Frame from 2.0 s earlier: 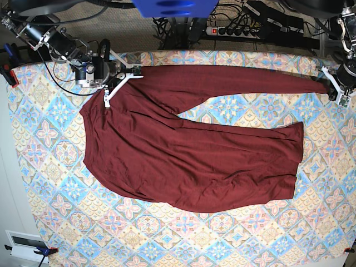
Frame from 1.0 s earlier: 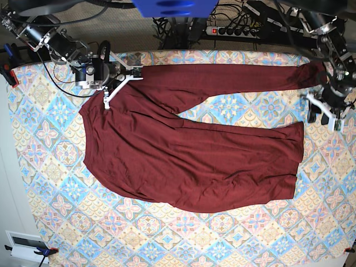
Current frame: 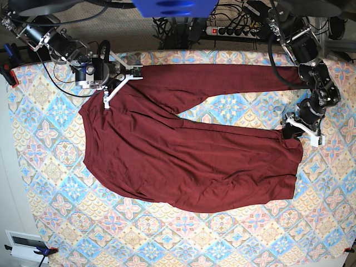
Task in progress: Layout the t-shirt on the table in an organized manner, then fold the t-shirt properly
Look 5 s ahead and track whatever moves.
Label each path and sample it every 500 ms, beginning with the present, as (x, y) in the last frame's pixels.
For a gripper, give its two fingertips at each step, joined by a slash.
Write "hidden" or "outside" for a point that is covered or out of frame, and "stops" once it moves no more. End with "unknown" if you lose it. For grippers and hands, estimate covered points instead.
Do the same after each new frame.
dark red long-sleeved t-shirt: (191, 139) (193, 137) (196, 134) (196, 131) (194, 131) (194, 131) (194, 131) (194, 131) (193, 131) (189, 130) (188, 129)
robot's left gripper: (291, 134)/(283, 135) (315, 118)/(314, 118) (317, 107)/(316, 107) (319, 104)/(318, 104) (316, 106)/(315, 106) (314, 106)/(313, 106) (314, 105)/(313, 105) (314, 106)/(313, 106) (314, 106)/(313, 106) (301, 107)/(300, 106) (302, 94)/(301, 94)
robot's right gripper: (115, 79)/(115, 79) (114, 79)/(114, 79) (114, 72)/(114, 72) (96, 84)/(96, 84) (81, 90)/(79, 94) (86, 123)/(79, 128) (86, 106)/(78, 110) (88, 102)/(80, 104) (87, 115)/(86, 115) (63, 112)/(62, 112) (61, 113)/(60, 113)

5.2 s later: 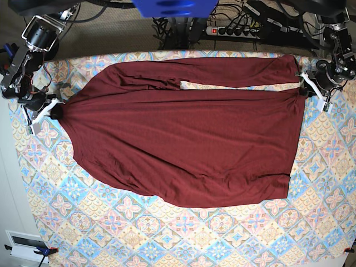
robot's left gripper: (303, 91)/(300, 90) (308, 73)/(300, 69) (299, 73)/(290, 69) (305, 113)/(296, 111) (285, 129)/(276, 127) (279, 153)/(278, 153) (289, 168)/(288, 168) (306, 144)/(295, 148) (288, 145)/(277, 148) (280, 168)/(279, 168) (289, 181)/(283, 182)

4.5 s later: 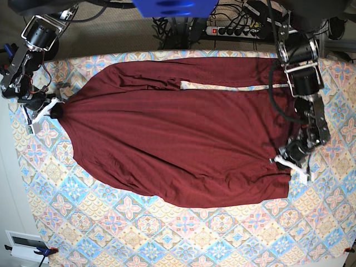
robot's left gripper: (280, 168)/(279, 168) (289, 181)/(283, 182) (310, 148)/(297, 151) (304, 124)/(291, 127) (291, 120)/(289, 120) (301, 100)/(300, 100) (312, 91)/(311, 91) (311, 88)/(309, 89) (310, 74)/(300, 74) (292, 73)/(282, 73) (268, 67)/(267, 66)

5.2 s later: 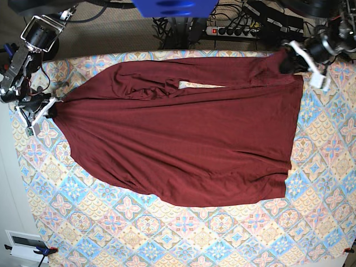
dark red long-sleeved t-shirt: (185, 126) (182, 138) (179, 137) stops
robot's left gripper: (280, 72)/(280, 72) (325, 113)/(325, 113) (299, 112)/(298, 112) (302, 90)/(302, 90) (302, 82)/(293, 80) (297, 85)/(285, 83) (276, 88)/(274, 88) (280, 92)/(280, 92) (304, 102)/(303, 102) (283, 92)/(281, 92) (306, 74)/(294, 72)
robot's right gripper: (54, 110)/(53, 110) (52, 105)/(52, 105) (52, 105)/(51, 105) (52, 105)/(51, 105) (53, 106)/(53, 106) (53, 106)/(53, 106) (53, 105)/(52, 106) (53, 106)/(52, 106) (53, 101)/(52, 102) stops

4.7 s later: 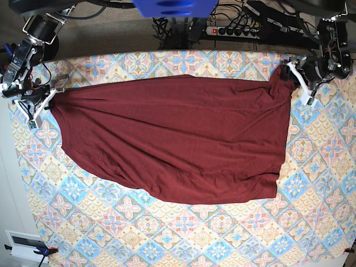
dark red long-sleeved t-shirt: (177, 135) (177, 135) (177, 136) (178, 131) (180, 125) (176, 129) (174, 132) (173, 134) stops
robot's left gripper: (290, 82)/(280, 77) (299, 71)/(288, 71) (272, 85)/(261, 85) (264, 88)/(263, 88) (295, 77)/(294, 77) (281, 108)/(279, 109) (281, 131)/(281, 131) (273, 132)/(272, 132) stops
robot's right gripper: (52, 102)/(51, 102) (52, 101)/(51, 102) (52, 101)/(51, 101) (52, 101)/(51, 101) (58, 90)/(57, 91) (57, 89)/(56, 89) (54, 89)/(53, 89) (54, 94)/(51, 95) (58, 98)/(52, 100) (109, 78)/(105, 83) (118, 75)/(113, 84)

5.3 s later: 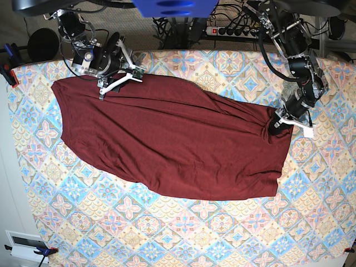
dark red long-sleeved t-shirt: (172, 137) (172, 137) (174, 141) stops
robot's left gripper: (272, 133)/(271, 134) (272, 134)/(271, 134) (272, 133)/(271, 134) (271, 134)/(271, 135) (269, 133)/(266, 136) (287, 143)/(277, 147) (295, 123)/(288, 127) (286, 113)/(281, 117) (275, 123)/(271, 129) (268, 132)/(268, 132) (268, 131)/(268, 132)
robot's right gripper: (127, 68)/(122, 81) (124, 83)/(122, 88) (110, 96)/(110, 97) (103, 107)/(103, 107) (104, 104)/(100, 111) (105, 105)/(101, 111) (110, 106)/(106, 112) (111, 100)/(107, 107) (111, 100)/(107, 106) (83, 104)/(77, 109) (64, 87)/(57, 89)

